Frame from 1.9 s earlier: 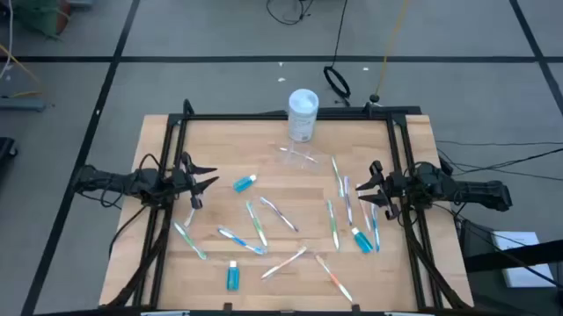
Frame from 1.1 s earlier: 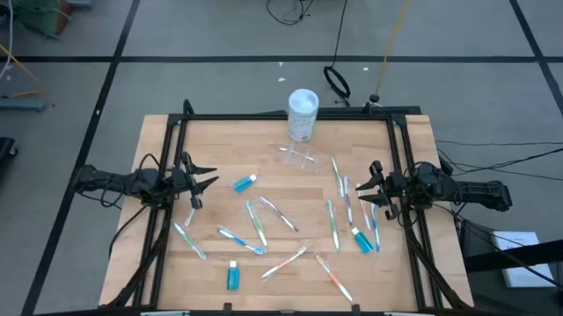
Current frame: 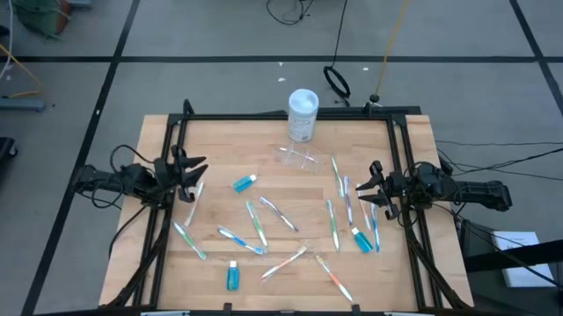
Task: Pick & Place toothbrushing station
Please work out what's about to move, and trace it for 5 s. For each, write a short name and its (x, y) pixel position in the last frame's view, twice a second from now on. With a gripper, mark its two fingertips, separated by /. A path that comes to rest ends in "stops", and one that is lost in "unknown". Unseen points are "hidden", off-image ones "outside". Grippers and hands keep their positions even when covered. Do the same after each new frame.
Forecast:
orange and white toothbrush: (194, 204) (194, 204) (194, 204) (194, 204) (194, 204) (194, 204) hidden hidden hidden (224, 209) hidden
robot's left gripper: (207, 159)/(208, 166) (192, 149)/(193, 156) (182, 139)/(183, 146) (217, 159)/(218, 166) (228, 179)/(230, 185) (197, 195)/(197, 202) (184, 201)/(182, 208) (191, 206)/(189, 213) (225, 209)/(223, 216) (231, 215)/(227, 220) (229, 215)/(223, 219)

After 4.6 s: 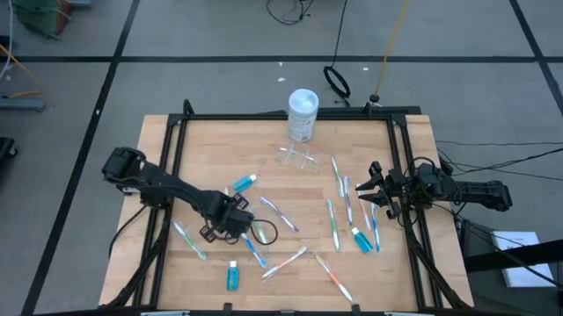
orange and white toothbrush: (224, 209) hidden hidden hidden (279, 132) (280, 133) stops
robot's left gripper: (229, 218)/(224, 223) (228, 216)/(224, 220) (237, 211)/(237, 211) (262, 175)/(262, 175) (287, 127)/(287, 127) (291, 130)/(291, 130) (273, 127)/(275, 129) (256, 127)/(262, 134) (245, 144)/(249, 151) (253, 163)/(256, 170) (249, 174)/(252, 181)
robot's right gripper: (358, 198)/(355, 192) (358, 198)/(355, 192) (358, 198)/(355, 192) (358, 198)/(355, 192) (358, 198)/(355, 192) (358, 198)/(355, 192) (358, 198)/(355, 192) (357, 191)/(356, 184) (366, 165)/(367, 158) (333, 178)/(334, 172) (329, 182)/(331, 177)

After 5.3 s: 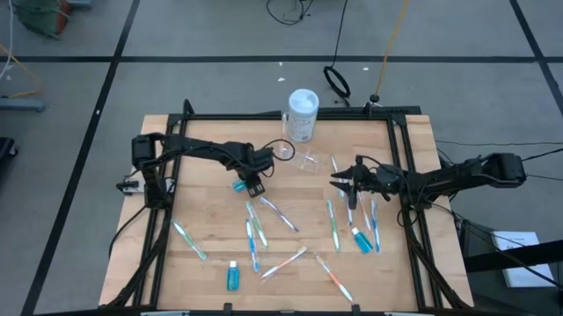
small blue mouthwash bottle: (245, 183) (261, 173) (307, 141) (300, 151) (299, 154) (299, 153) (299, 153) (296, 147) (294, 150) stops
robot's left gripper: (249, 176)/(252, 183) (271, 167)/(273, 171) (310, 129)/(313, 134) (303, 141)/(307, 144) (300, 144)/(306, 149) (301, 143)/(307, 148) (301, 145)/(304, 147) (298, 138)/(301, 142) (293, 143)/(297, 147) (294, 143)/(298, 146) (292, 136)/(296, 139)
robot's right gripper: (329, 181)/(330, 175) (330, 173)/(332, 168) (331, 168)/(333, 163) stops

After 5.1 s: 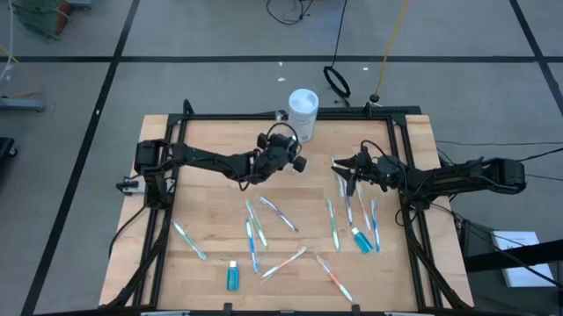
small blue mouthwash bottle: (291, 149) (289, 126) (292, 116) (291, 143) (290, 153) stops
robot's left gripper: (292, 137)/(296, 140) (302, 124)/(306, 127) (290, 109)/(293, 113) (290, 140)/(293, 143) (289, 146)/(292, 149) (287, 145)/(290, 148) (287, 146)/(290, 149) (289, 148)/(292, 152) (286, 145)/(293, 151) (281, 131)/(289, 141) (259, 147)/(264, 156)

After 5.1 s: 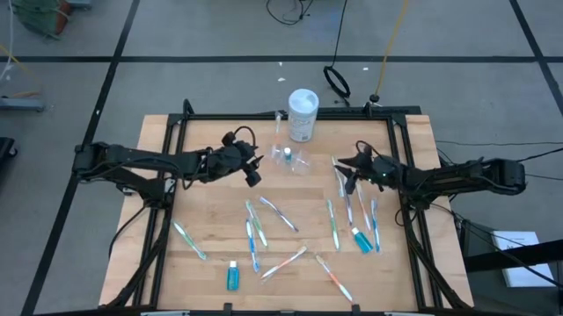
green and white toothbrush: (338, 176) (338, 176) (338, 176) (338, 176) (338, 176) hidden (299, 154) (301, 150) stops
green and white toothbrush: (333, 224) (333, 224) (333, 224) (333, 224) (331, 225) (325, 228) stops
robot's left gripper: (259, 148)/(264, 156) (260, 147)/(264, 155) (261, 133)/(266, 141) (258, 126)/(263, 135) (260, 128)/(265, 136) (264, 133)/(268, 141) (264, 136)/(268, 145) (265, 137)/(269, 146) (265, 137)/(269, 146) (265, 137)/(269, 146) (255, 157)/(259, 164)
robot's right gripper: (335, 165)/(337, 161) (332, 186)/(332, 179) (329, 182)/(327, 176) (343, 184)/(339, 180) (338, 192)/(333, 188) (326, 194)/(326, 194) (300, 151)/(300, 151) (308, 136)/(308, 136) (305, 142)/(305, 142) (308, 146)/(308, 144) (306, 148)/(310, 142)

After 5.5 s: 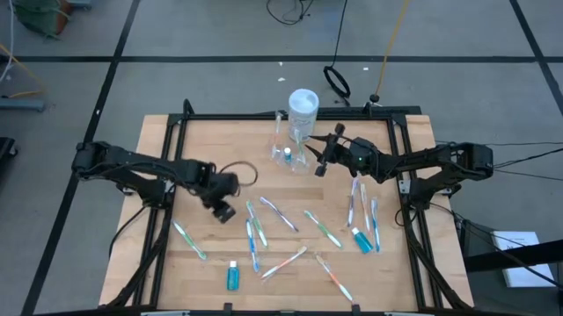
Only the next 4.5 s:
green and white toothbrush: (190, 241) (190, 241) (190, 241) (214, 231) (272, 162) (277, 145) (277, 136) (270, 137) stops
robot's left gripper: (218, 210)/(223, 216) (196, 236)/(195, 245) (201, 244)/(196, 251) (236, 225)/(235, 226) (277, 152)/(278, 153) (287, 128)/(287, 128) (283, 129)/(285, 131) (266, 126)/(272, 131) (261, 128)/(271, 138) (259, 182)/(260, 196)

